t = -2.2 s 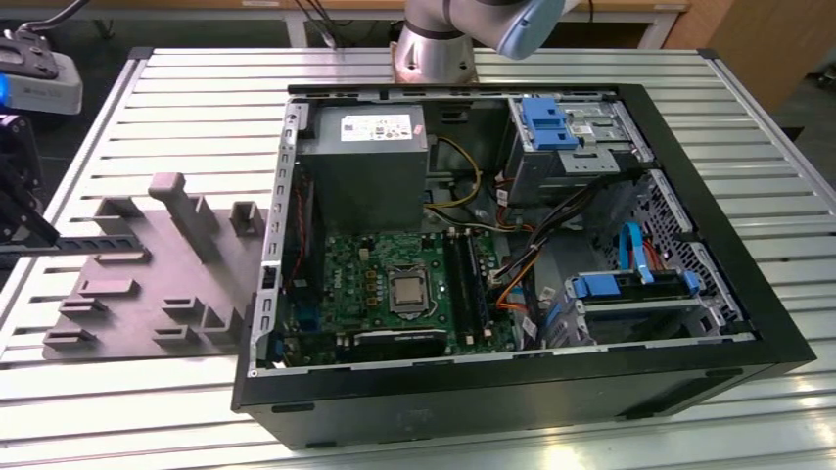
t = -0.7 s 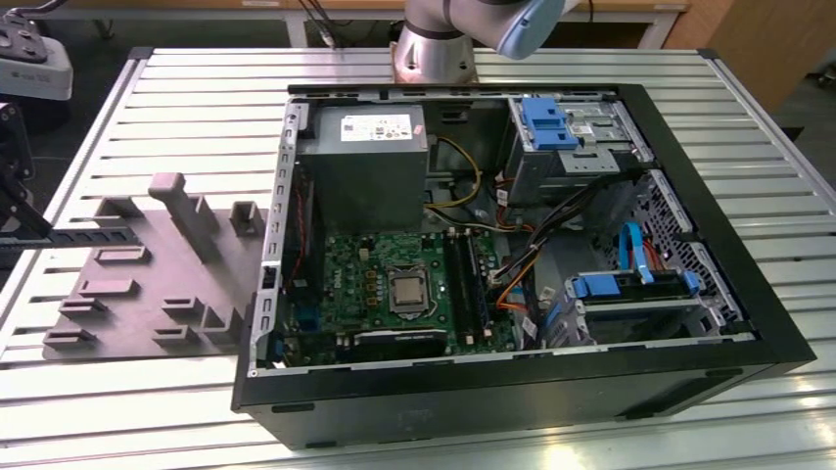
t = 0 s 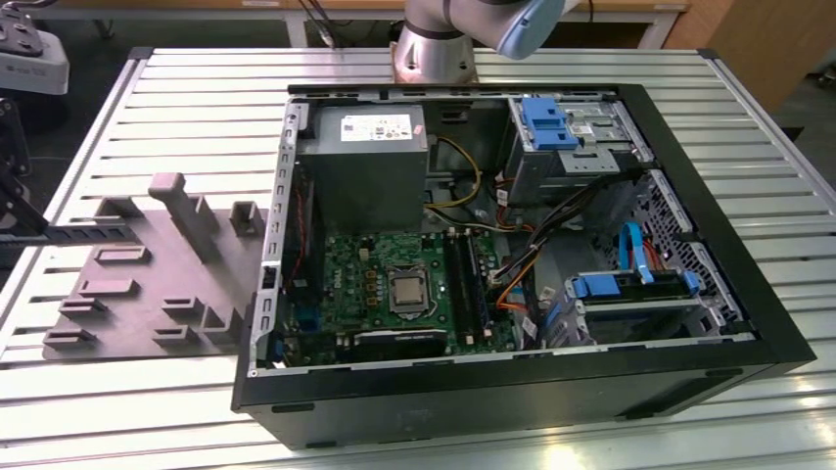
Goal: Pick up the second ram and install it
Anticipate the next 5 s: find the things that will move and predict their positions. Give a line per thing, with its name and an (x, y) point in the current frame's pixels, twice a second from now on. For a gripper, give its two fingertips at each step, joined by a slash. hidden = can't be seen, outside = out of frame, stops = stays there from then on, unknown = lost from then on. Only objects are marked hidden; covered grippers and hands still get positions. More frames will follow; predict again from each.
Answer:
RAM stick: (44, 235) (43, 233) (41, 231) (39, 230) (36, 228) (34, 225) (32, 224) (30, 222) stops
gripper: (33, 238)/(32, 239) (30, 235)/(30, 237) (28, 233)/(28, 235) (26, 231)/(26, 233) (24, 230)/(24, 231) (23, 228)/(22, 229) (20, 225)/(19, 227) (18, 223)/(17, 225) stops

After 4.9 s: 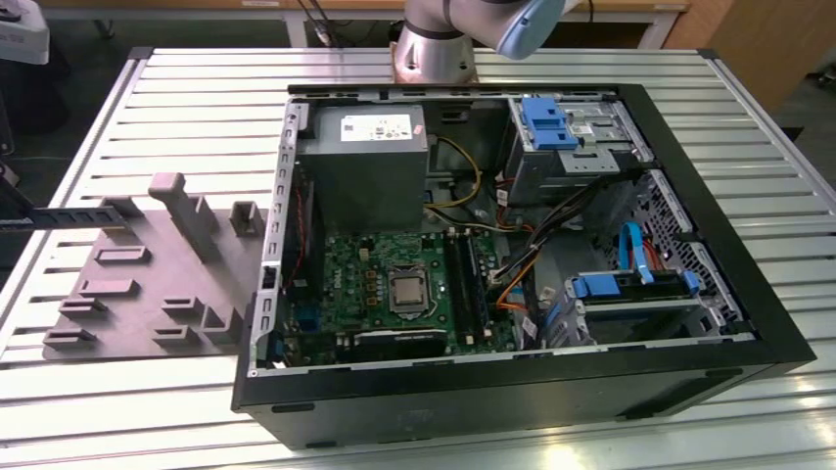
RAM stick: (27, 219) (22, 214) (16, 207) (8, 200) (1, 192) (0, 184) stops
gripper: (16, 221)/(15, 223) (11, 216)/(10, 218) (3, 209)/(2, 211) outside outside outside outside outside outside outside outside

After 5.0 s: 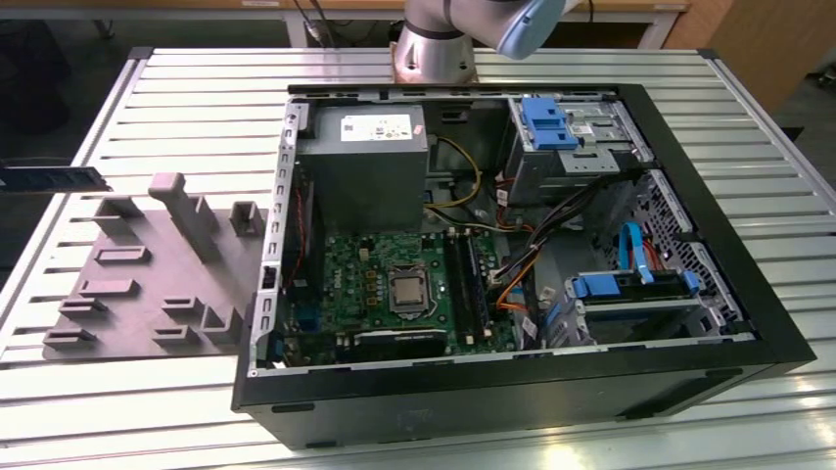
RAM stick: (0, 180) (5, 180) (10, 180) (16, 180) (21, 180) (27, 179) (31, 179) (37, 179) (42, 179) (47, 179) (53, 179)
gripper: outside outside outside (0, 181)/outside (6, 181)/(5, 182) (11, 181)/(10, 182) (17, 181)/(16, 182) (22, 180)/(21, 182) (27, 180)/(26, 182) (33, 180)/(32, 182) (38, 180)/(37, 181)

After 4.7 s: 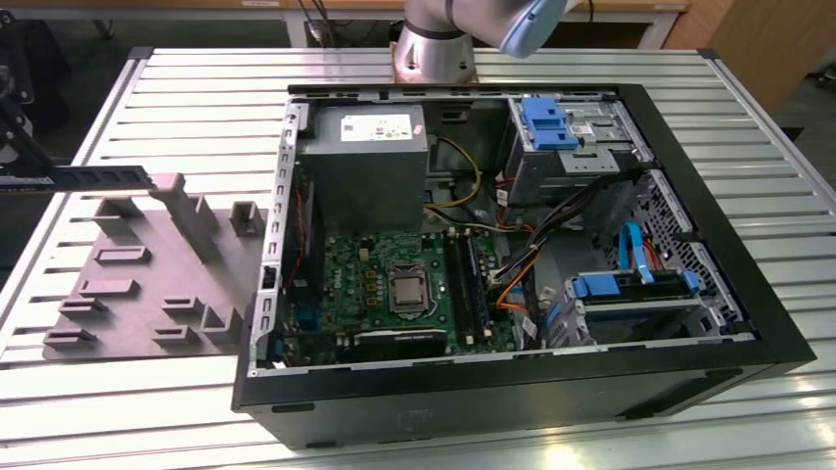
RAM stick: (50, 179) (55, 179) (61, 179) (67, 179) (72, 179) (77, 179) (82, 178) (87, 178) (92, 178) (96, 178) (100, 178)
gripper: (34, 180)/(34, 181) (40, 180)/(39, 181) (45, 180)/(44, 181) (51, 179)/(50, 181) (56, 179)/(55, 181) (62, 179)/(61, 180) (68, 179)/(67, 180) (74, 179)/(73, 180) (78, 178)/(78, 180) (82, 178)/(81, 180) (85, 178)/(85, 180)

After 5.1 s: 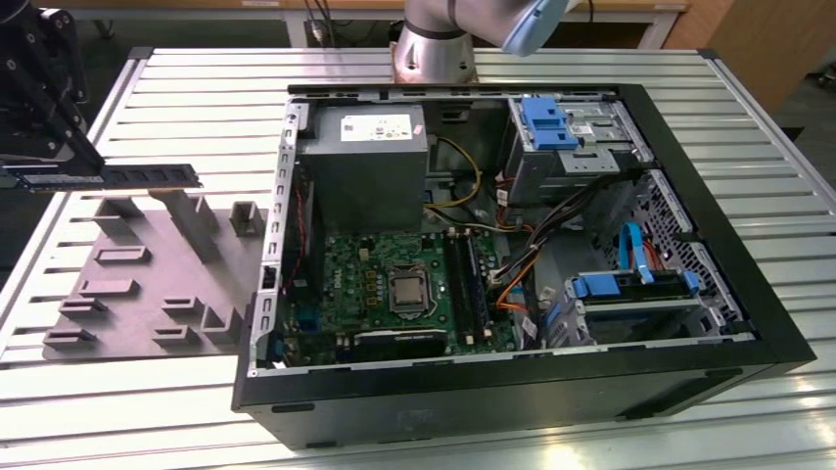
RAM stick: (101, 178) (104, 178) (109, 177) (114, 176) (119, 176) (124, 176) (131, 176) (137, 176) (144, 176) (152, 175) (158, 175)
gripper: (86, 178)/(85, 180) (90, 178)/(89, 179) (94, 178)/(93, 179) (98, 178)/(98, 179) (104, 178)/(103, 179) (108, 177)/(108, 179) (114, 177)/(113, 178) (121, 177)/(120, 178) (128, 177)/(127, 178) (135, 176)/(135, 178) (142, 176)/(142, 177)

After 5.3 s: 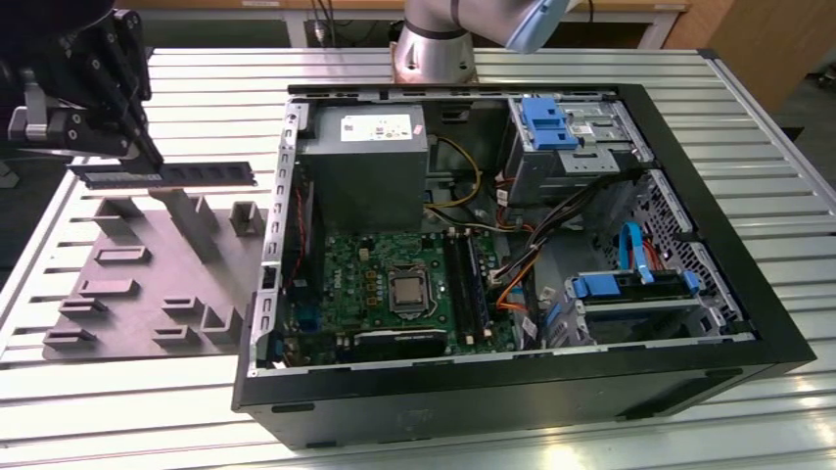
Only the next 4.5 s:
RAM stick: (162, 175) (169, 175) (176, 174) (183, 174) (192, 174) (200, 174) (208, 174) (216, 173) (224, 173) (232, 172)
gripper: (146, 176)/(146, 177) (153, 176)/(152, 177) (160, 175)/(159, 177) (168, 175)/(167, 176) (176, 175)/(176, 176) (185, 174)/(185, 176) (193, 174)/(193, 176) (201, 174)/(201, 175) (209, 174)/(209, 175) (217, 173)/(217, 175)

